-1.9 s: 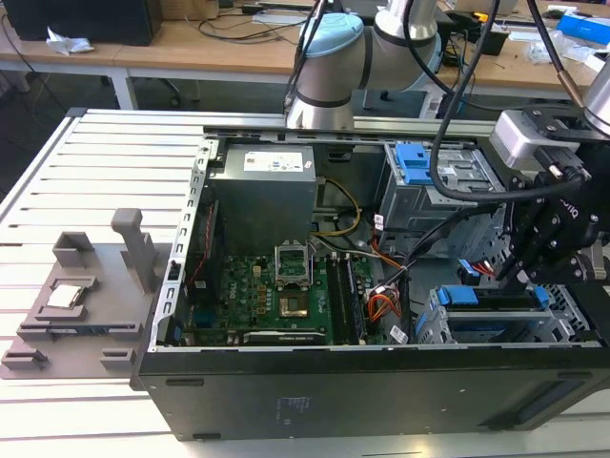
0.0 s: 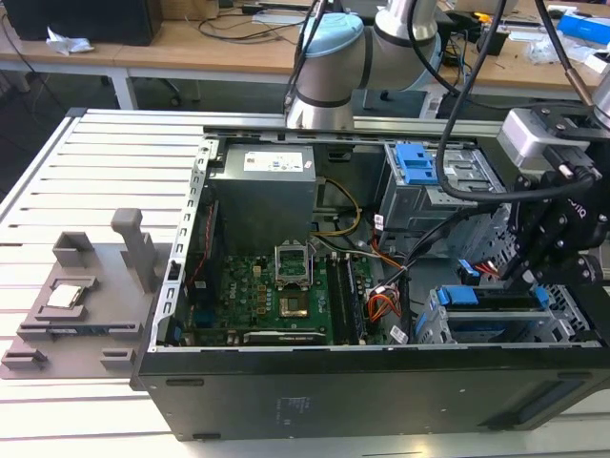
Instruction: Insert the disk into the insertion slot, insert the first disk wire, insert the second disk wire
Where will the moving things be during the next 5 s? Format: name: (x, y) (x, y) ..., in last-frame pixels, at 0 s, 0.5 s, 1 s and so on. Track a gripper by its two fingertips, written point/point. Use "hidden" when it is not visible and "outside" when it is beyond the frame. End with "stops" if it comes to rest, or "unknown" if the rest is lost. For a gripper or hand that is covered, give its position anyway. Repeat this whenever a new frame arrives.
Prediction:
gripper: (514, 277)/(517, 283) (511, 277)/(514, 283) (510, 279)/(513, 285) (508, 282)/(511, 288) (507, 282)/(510, 288) (506, 279)/(512, 291) (512, 271)/(518, 283) (519, 262)/(526, 274) (523, 265)/(523, 267) stops

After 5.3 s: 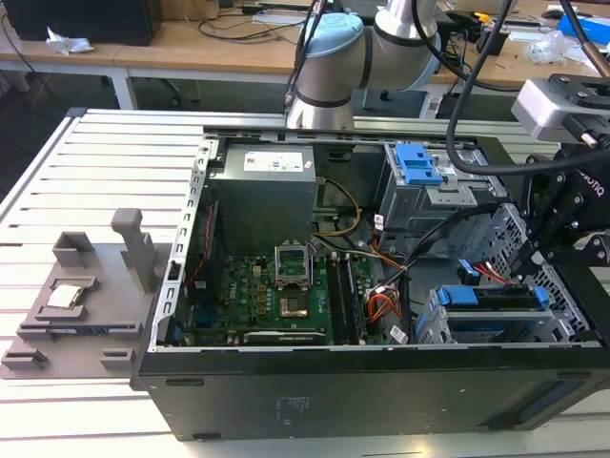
gripper: (523, 265)/(524, 265) (523, 265)/(523, 265) (517, 265)/(518, 266) (503, 265)/(503, 266) (490, 265)/(490, 265) (480, 253)/(481, 254) (476, 252)/(476, 252) (474, 256)/(474, 257) (474, 256)/(474, 257) (471, 250)/(477, 265) (471, 254)/(479, 269)

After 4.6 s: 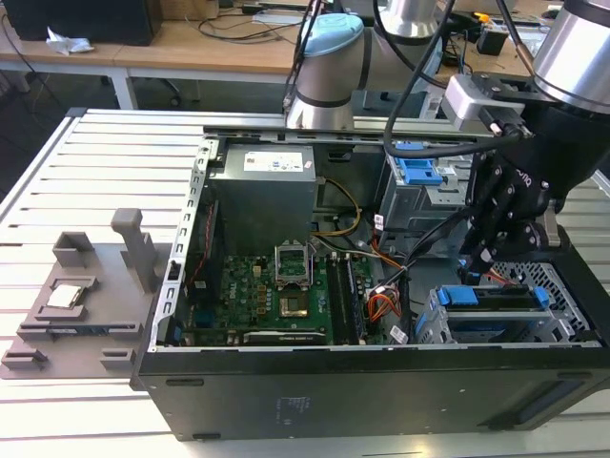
gripper: (471, 251)/(478, 266) (471, 255)/(479, 269) (470, 258)/(478, 272) (468, 263)/(476, 277) (469, 269)/(477, 282) (468, 270)/(476, 284) (469, 271)/(476, 283) (472, 277)/(473, 277) (473, 276)/(473, 277) (477, 270)/(477, 270) (486, 260)/(487, 261)

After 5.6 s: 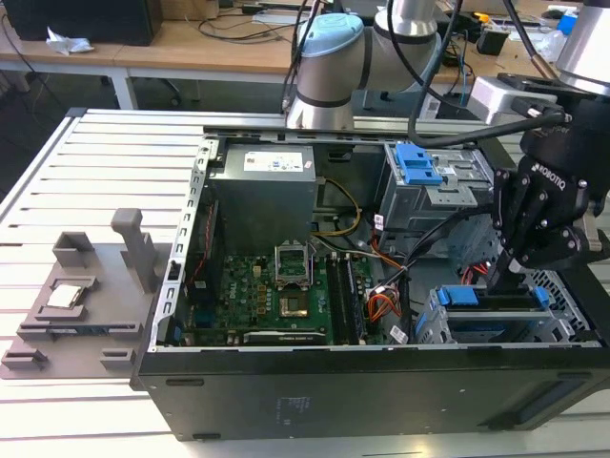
gripper: (504, 278)/(504, 279) (504, 282)/(505, 282) (504, 282)/(505, 283) (502, 280)/(506, 285) (503, 278)/(507, 284) (499, 271)/(513, 291) (487, 252)/(499, 269) (479, 256)/(491, 273) (476, 263)/(487, 280) (482, 273)/(495, 289) (481, 276)/(494, 291)

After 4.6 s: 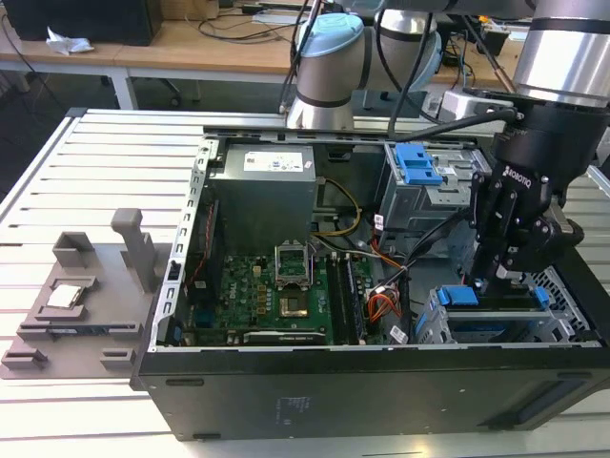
black data connector with blue label: (479, 284) (477, 283) (475, 279) (471, 276) (468, 274) (468, 274) (466, 274) (462, 274) (465, 270) (467, 267) (477, 283)
gripper: (482, 275)/(495, 291) (481, 275)/(494, 290) (479, 267)/(492, 282) (472, 261)/(484, 277) (470, 260)/(481, 276) (469, 262)/(480, 278) (469, 263)/(479, 278) (472, 268)/(476, 274) (473, 266)/(477, 272) (479, 263)/(483, 269) (488, 274)/(492, 280)

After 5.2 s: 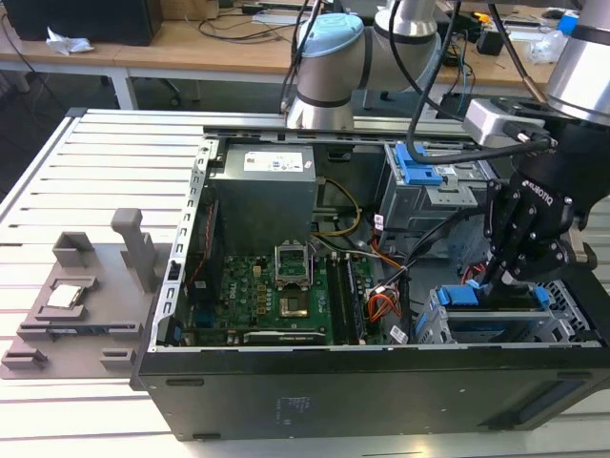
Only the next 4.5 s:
gripper: (491, 280)/(496, 287) (495, 287)/(500, 294) (495, 287)/(500, 294) (493, 285)/(501, 297) (483, 286)/(491, 299) (481, 286)/(489, 299) (483, 289)/(487, 296) (487, 289)/(491, 296) (494, 284)/(498, 291) (492, 280)/(497, 287)

